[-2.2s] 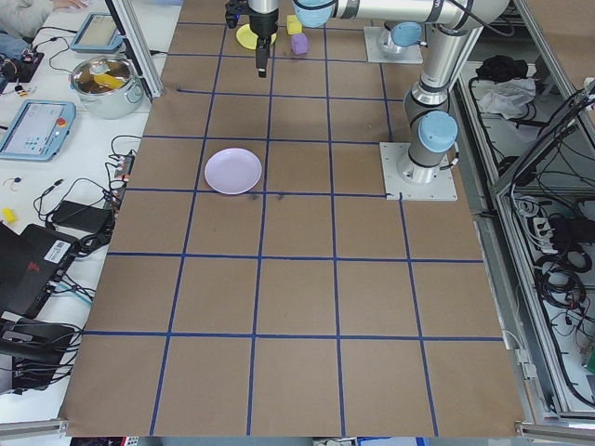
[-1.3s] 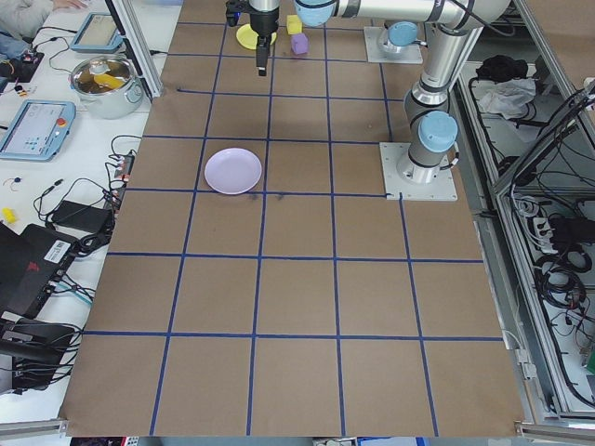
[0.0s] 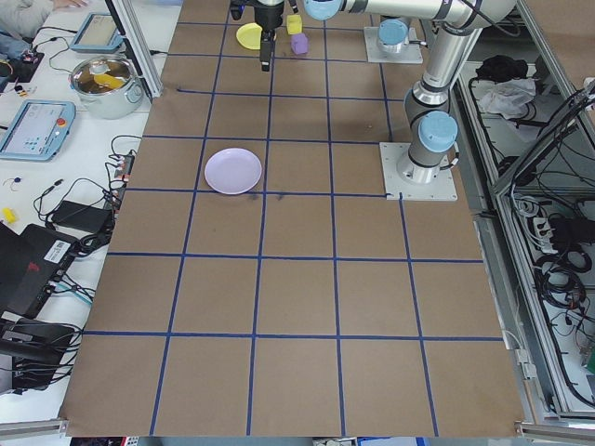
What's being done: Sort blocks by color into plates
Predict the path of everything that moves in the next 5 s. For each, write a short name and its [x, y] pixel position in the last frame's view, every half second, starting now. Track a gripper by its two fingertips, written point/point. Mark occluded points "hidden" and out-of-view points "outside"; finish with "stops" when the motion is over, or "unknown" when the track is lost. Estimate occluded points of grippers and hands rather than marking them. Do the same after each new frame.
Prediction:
yellow block: [294, 24] [294, 24] [295, 25] [295, 25] [285, 17] [276, 9] [271, 16] [267, 27] [263, 35] stops
left gripper: [266, 72]/[266, 66] [269, 69]/[269, 64] [273, 67]/[273, 62] [276, 65]/[276, 60] [280, 64]/[280, 59] [284, 63]/[284, 58] [282, 63]/[282, 58] [279, 63]/[279, 58] [276, 63]/[276, 58] [273, 64]/[273, 58] [270, 64]/[271, 58]
right gripper: [297, 13]/[293, 8] [297, 18]/[293, 13] [297, 22]/[293, 17] [296, 26]/[292, 21] [287, 19]/[284, 13] [278, 11]/[276, 6] [276, 16]/[273, 10] [274, 22]/[272, 17] [274, 29]/[272, 23] [286, 34]/[282, 28] [298, 40]/[293, 33]

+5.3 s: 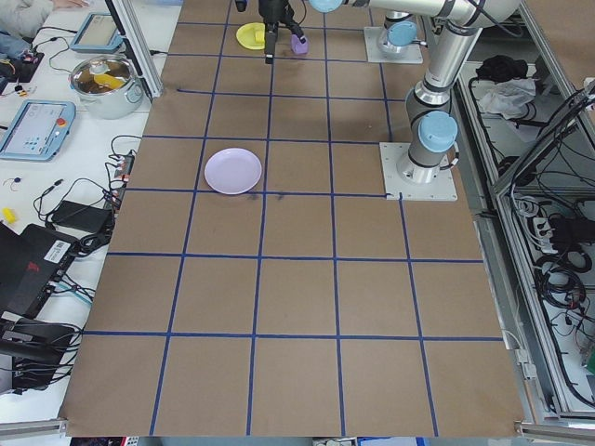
purple block: [299, 44] [298, 40] [296, 36] [294, 43] [290, 60] [283, 87] [277, 111] stops
left gripper: [269, 64]/[270, 59] [268, 64]/[268, 58] [267, 63]/[267, 58] [266, 64]/[266, 59] [265, 66]/[266, 61] [265, 70]/[266, 64] [265, 73]/[266, 68] [264, 73]/[265, 67] [260, 69]/[260, 64] [257, 76]/[256, 70] [262, 88]/[261, 82]
right gripper: [304, 43]/[298, 36] [302, 41]/[297, 34] [300, 39]/[296, 32] [297, 47]/[294, 39] [294, 63]/[290, 55] [292, 81]/[288, 73] [290, 97]/[285, 88] [284, 86]/[281, 78] [273, 52]/[271, 47] [269, 57]/[266, 51] outside

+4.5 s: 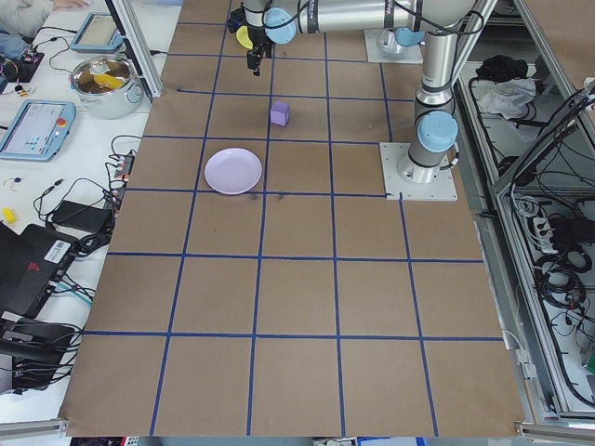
purple block: [280, 113] [280, 113] [280, 113] [280, 113] [280, 113] [279, 114] [278, 114] [263, 121] [241, 131] [228, 141] [225, 150]
left gripper: [257, 76]/[256, 71] [262, 89]/[262, 83] [268, 102]/[267, 95] [273, 113]/[272, 105] [275, 116]/[275, 108] [276, 118]/[277, 111] [274, 119]/[276, 111] [259, 125]/[261, 118] [237, 135]/[239, 128] [223, 144]/[225, 136] [222, 150]/[223, 142]

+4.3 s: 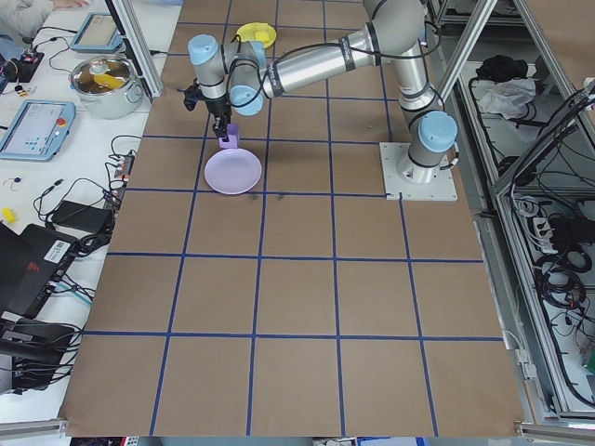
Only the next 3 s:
purple block: [229, 137] [226, 146] [224, 156] [221, 165] stops
left gripper: [224, 141]/[226, 134] [223, 147]/[224, 140] [221, 153]/[222, 146] [220, 157]/[220, 150] [233, 123]/[233, 116] [247, 89]/[247, 83] [258, 59]/[258, 54]

